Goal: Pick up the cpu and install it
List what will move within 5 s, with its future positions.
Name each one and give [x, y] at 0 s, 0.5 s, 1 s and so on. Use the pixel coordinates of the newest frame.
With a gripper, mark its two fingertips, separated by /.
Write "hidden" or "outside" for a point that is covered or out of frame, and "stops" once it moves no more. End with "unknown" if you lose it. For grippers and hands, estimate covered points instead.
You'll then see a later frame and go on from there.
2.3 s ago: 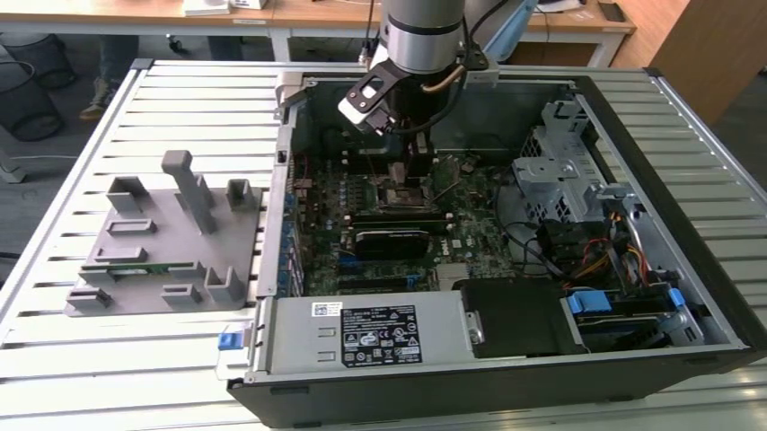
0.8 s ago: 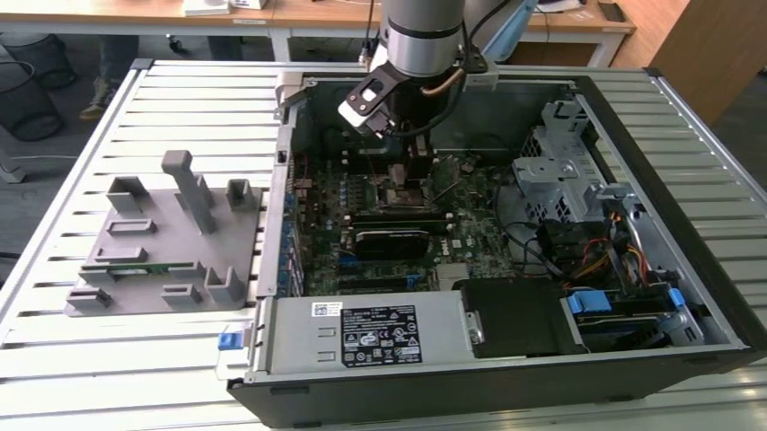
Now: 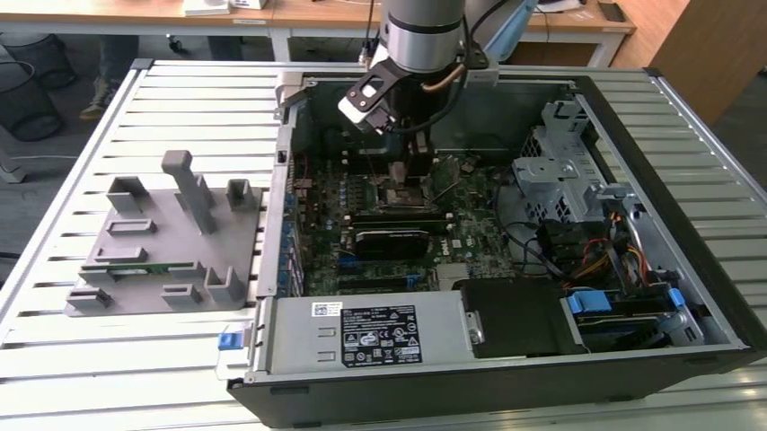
CPU chip: [405, 181] [406, 176] [406, 172] [408, 164] [409, 157] [410, 154] [409, 158] [408, 163] [407, 167] [406, 171] [406, 174]
gripper: [410, 187]/[406, 167] [411, 183]/[407, 162] [411, 179]/[407, 158] [412, 176]/[408, 155] [414, 162]/[410, 141] [414, 160]/[410, 139] [414, 163]/[410, 142] [413, 168]/[409, 147] [412, 173]/[408, 152] [412, 178]/[408, 157] [411, 181]/[407, 160]

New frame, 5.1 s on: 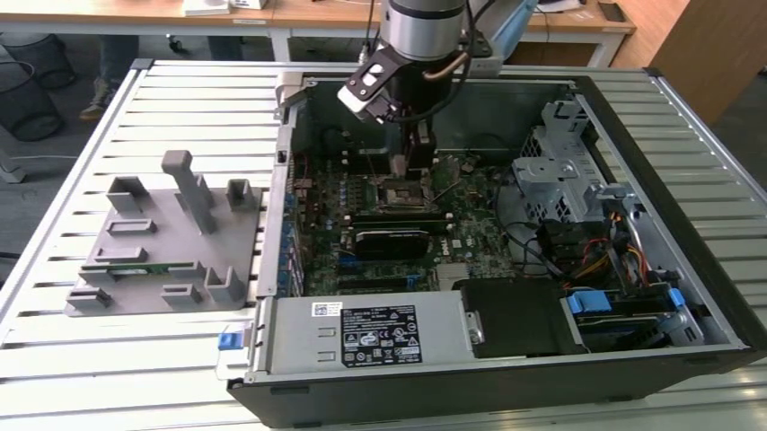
CPU chip: [406, 175] [406, 179] [405, 182] [405, 185] [405, 186] [405, 190] [405, 193] stops
gripper: [411, 182]/[407, 161] [411, 185]/[407, 164] [410, 189]/[406, 168] [409, 192]/[406, 171] [409, 193]/[405, 173] [409, 197]/[405, 176] [408, 199]/[405, 178] stops

